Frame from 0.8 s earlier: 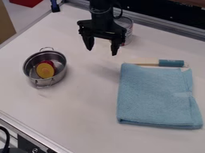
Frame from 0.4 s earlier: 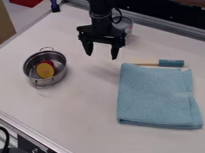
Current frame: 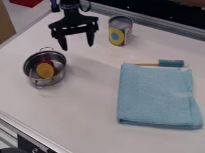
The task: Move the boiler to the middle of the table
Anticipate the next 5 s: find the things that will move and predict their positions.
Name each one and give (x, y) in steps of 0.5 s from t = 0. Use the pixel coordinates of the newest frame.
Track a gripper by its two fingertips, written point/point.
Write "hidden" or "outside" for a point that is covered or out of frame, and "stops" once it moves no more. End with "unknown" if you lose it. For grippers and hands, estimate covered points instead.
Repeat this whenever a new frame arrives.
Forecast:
small steel pot: (45, 68) (45, 68) (45, 68) (45, 68) (45, 68) (46, 68) (49, 70) (52, 85) (65, 96) (78, 107) (80, 110)
red and yellow toy fruit: (45, 69) (45, 69) (45, 69) (44, 70) (43, 71) (44, 71) (50, 73) (55, 88) (67, 101) (80, 113) (82, 116)
black robot gripper: (65, 50)/(90, 46) (57, 50)/(80, 43) (52, 53)/(74, 43) (55, 61)/(75, 52) (59, 68)/(75, 60) (63, 69)/(73, 64) (67, 69)/(70, 65) (72, 84)/(75, 79) (85, 95)/(88, 90) (99, 106)/(101, 101) (92, 93)/(101, 86)

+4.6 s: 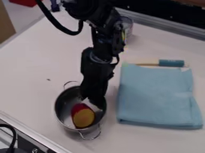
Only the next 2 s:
black robot gripper: (101, 108)/(104, 103) (89, 90)/(101, 81) (78, 71)/(97, 60) (77, 56)/(100, 47) (83, 45)/(107, 39)

